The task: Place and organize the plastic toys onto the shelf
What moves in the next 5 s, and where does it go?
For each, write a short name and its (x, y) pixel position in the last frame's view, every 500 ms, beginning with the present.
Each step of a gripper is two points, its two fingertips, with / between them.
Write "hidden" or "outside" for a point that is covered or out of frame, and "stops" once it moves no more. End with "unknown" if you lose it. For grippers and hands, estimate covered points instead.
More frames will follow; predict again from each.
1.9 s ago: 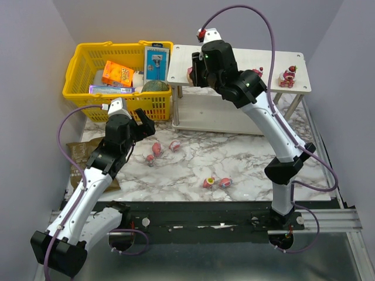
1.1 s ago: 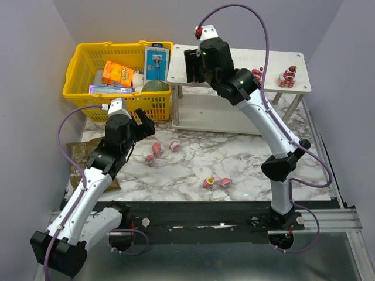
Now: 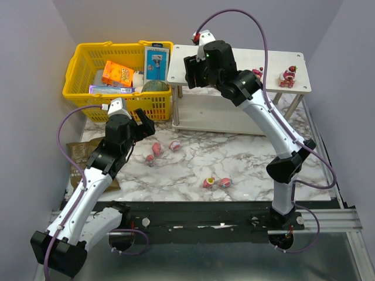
robot's left gripper: (134, 128)/(153, 121) (134, 128)/(153, 121) (134, 129)/(153, 122) (134, 131)/(153, 124) (134, 131)/(153, 124) (134, 131)/(153, 124) (134, 129)/(154, 123) (139, 128)/(158, 122) (141, 129)/(160, 124) stops
robot's right gripper: (185, 76)/(201, 71) (186, 75)/(200, 72) (181, 71)/(195, 71) (181, 73)/(195, 72) (176, 74)/(197, 71) (181, 66)/(206, 62) (225, 116)/(247, 109) (213, 179)/(231, 171) (215, 184)/(233, 178) (216, 184)/(231, 180) (219, 182)/(232, 179)

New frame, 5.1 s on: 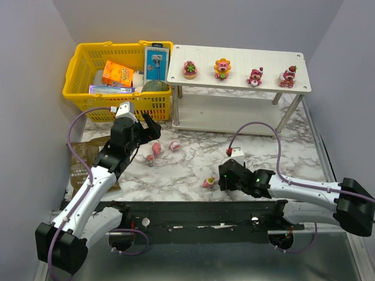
robot's right gripper: (220, 180)/(233, 179) (236, 153)/(249, 156) (244, 134)/(258, 138) (248, 129)/(261, 133) (248, 126)/(262, 130) (247, 126)/(260, 130) (236, 155)/(249, 158) (236, 161)/(249, 164) (234, 158)/(251, 163) (242, 153)/(254, 166) (242, 160)/(247, 175)

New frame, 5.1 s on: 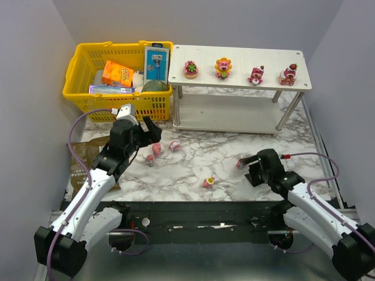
small pink toy with blue trim: (243, 163) (243, 163) (242, 163) (244, 159) (249, 154) (259, 141) (262, 131) (261, 127) (260, 126) (260, 123) (260, 122)
robot's right gripper: (242, 159)/(246, 174) (241, 159)/(243, 169) (242, 158)/(245, 167) (243, 157)/(245, 165) (246, 153)/(248, 161) (261, 136)/(262, 144) (263, 125)/(264, 134) (262, 123)/(262, 131) (263, 121)/(263, 129) (262, 118)/(262, 127) (263, 112)/(263, 128)

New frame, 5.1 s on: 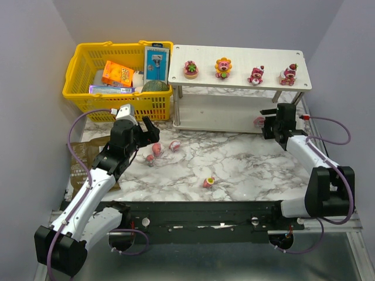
small pink toy with yellow hat: (209, 183) (209, 183) (209, 183) (209, 183) (208, 183) (207, 183) (207, 183) (215, 174) (234, 149) (247, 128) (245, 127)
robot's right gripper: (263, 111)/(264, 128) (257, 117)/(259, 134) (224, 162)/(232, 177) (206, 170)/(215, 186) (205, 171)/(211, 184) (204, 174)/(210, 186) (204, 177)/(208, 186) (208, 173)/(211, 182) (236, 142)/(237, 151) (245, 121)/(246, 129) (244, 123)/(245, 131)

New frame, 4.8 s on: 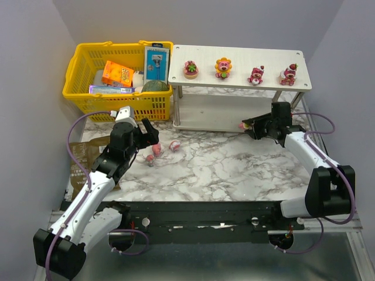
robot's left gripper: (139, 135)/(158, 130) (139, 135)/(158, 131) (138, 135)/(158, 131) (138, 135)/(157, 131) (138, 135)/(157, 131) (138, 135)/(157, 131) (138, 135)/(157, 131) (138, 135)/(157, 131) (137, 134)/(156, 130) (132, 135)/(152, 129) (129, 136)/(149, 130)
robot's right gripper: (244, 121)/(245, 130) (243, 123)/(245, 132) (243, 123)/(244, 131) (243, 119)/(243, 127) (243, 116)/(243, 128) (242, 114)/(243, 130) (244, 107)/(245, 124) (226, 121)/(230, 138) (187, 139)/(194, 154) (177, 132)/(183, 148) (176, 138)/(183, 152)

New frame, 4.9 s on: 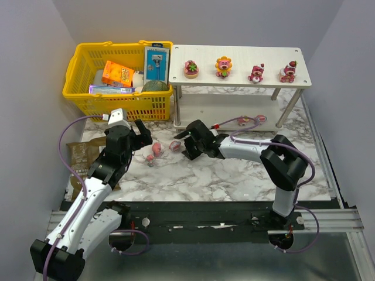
small pink and white toy: (175, 146) (175, 146) (175, 146) (175, 146) (175, 147) (175, 147) (175, 146) (177, 144) (182, 142) (187, 140) (189, 138)
robot's right gripper: (176, 137)/(182, 151) (176, 138)/(182, 152) (175, 139)/(180, 151) (173, 140)/(178, 150) (173, 142)/(176, 150) (173, 142)/(176, 150) (173, 142)/(176, 149) (175, 138)/(178, 146) (181, 138)/(184, 145) (186, 136)/(188, 144) (194, 130)/(195, 138)

